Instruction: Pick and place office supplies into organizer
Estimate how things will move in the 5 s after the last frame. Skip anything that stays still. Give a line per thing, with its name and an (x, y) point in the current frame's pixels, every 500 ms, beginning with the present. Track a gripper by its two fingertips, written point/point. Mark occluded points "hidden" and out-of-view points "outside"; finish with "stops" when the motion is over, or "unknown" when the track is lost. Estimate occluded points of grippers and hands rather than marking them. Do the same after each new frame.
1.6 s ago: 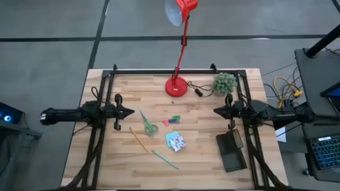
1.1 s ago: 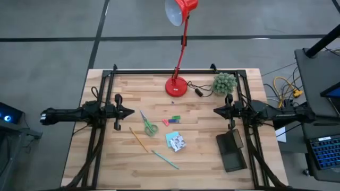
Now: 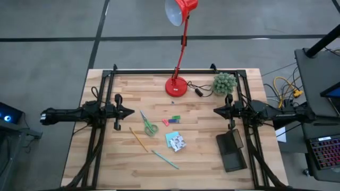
robot's right gripper: (213, 110)/(213, 110) (213, 110)/(213, 110) (213, 110)/(213, 110) (213, 110)/(213, 110) (213, 110)/(213, 110) (213, 110)/(213, 110) (213, 110)/(213, 110) (213, 110)/(213, 110) (213, 110)/(213, 110) (218, 106)/(218, 105) (218, 106)/(218, 105)

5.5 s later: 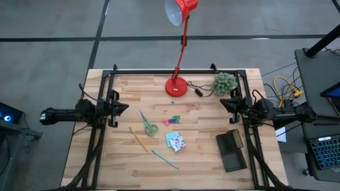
robot's right gripper: (220, 100)/(220, 99) (210, 108)/(209, 103) (193, 122)/(192, 116) (189, 134)/(189, 127) (187, 141)/(186, 135) (186, 145)/(185, 140) (185, 147)/(184, 142) (181, 150)/(180, 146) (180, 152)/(178, 146) (181, 149)/(179, 143) (180, 146)/(178, 140)

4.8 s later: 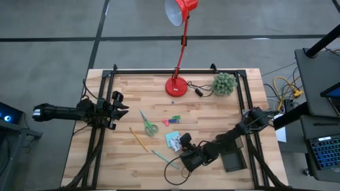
white patterned notepad: (178, 143) (177, 141) (175, 139) (175, 139) (174, 139) (175, 139) (177, 138) (186, 142) hidden hidden hidden
robot's right gripper: (182, 148)/(179, 142) (180, 144)/(178, 139) (179, 142)/(178, 139) (179, 142)/(179, 141) (178, 141)/(178, 141) (178, 139)/(178, 139) (181, 138)/(181, 138) (191, 147)/(191, 147) (207, 156)/(207, 155) (218, 161)/(218, 161) (232, 158)/(232, 158)

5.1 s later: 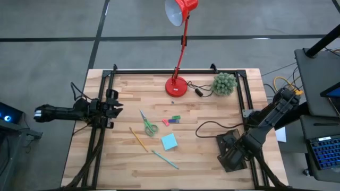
black mesh desk organizer: (232, 151) (234, 150) (236, 149) stops
robot's right gripper: (232, 158)/(233, 157) (238, 157)/(238, 157) (240, 158)/(241, 158) (244, 159)/(244, 158) (245, 158)/(245, 158) (245, 158)/(246, 158) (245, 160)/(249, 158) (244, 160)/(249, 158) (229, 169)/(232, 165) (239, 174)/(241, 170) (239, 172)/(240, 172)

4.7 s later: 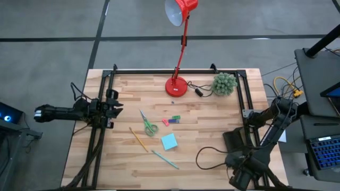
robot's right gripper: (239, 173)/(240, 171) (240, 171)/(240, 170) (240, 166)/(240, 166) (230, 165)/(230, 165) (207, 160)/(207, 160) (185, 171)/(185, 171) (180, 148)/(180, 148) (178, 152)/(176, 146) (177, 148)/(175, 142) (177, 146)/(175, 140) (177, 145)/(174, 140)

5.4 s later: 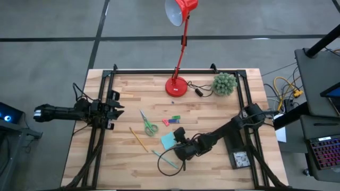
light blue sticky note pad: (169, 141) (168, 140) (168, 141) (168, 140) (173, 142) (175, 143) (176, 144) (178, 145) (183, 146) (191, 149) (193, 151)
robot's right gripper: (176, 144)/(174, 139) (175, 143)/(173, 139) (175, 142)/(175, 142) (174, 141)/(174, 141) (175, 142)/(175, 142) (176, 143)/(176, 142) (177, 142)/(177, 142) (179, 142)/(179, 142) (184, 142)/(183, 142) (190, 144)/(190, 144) (193, 154)/(193, 152)

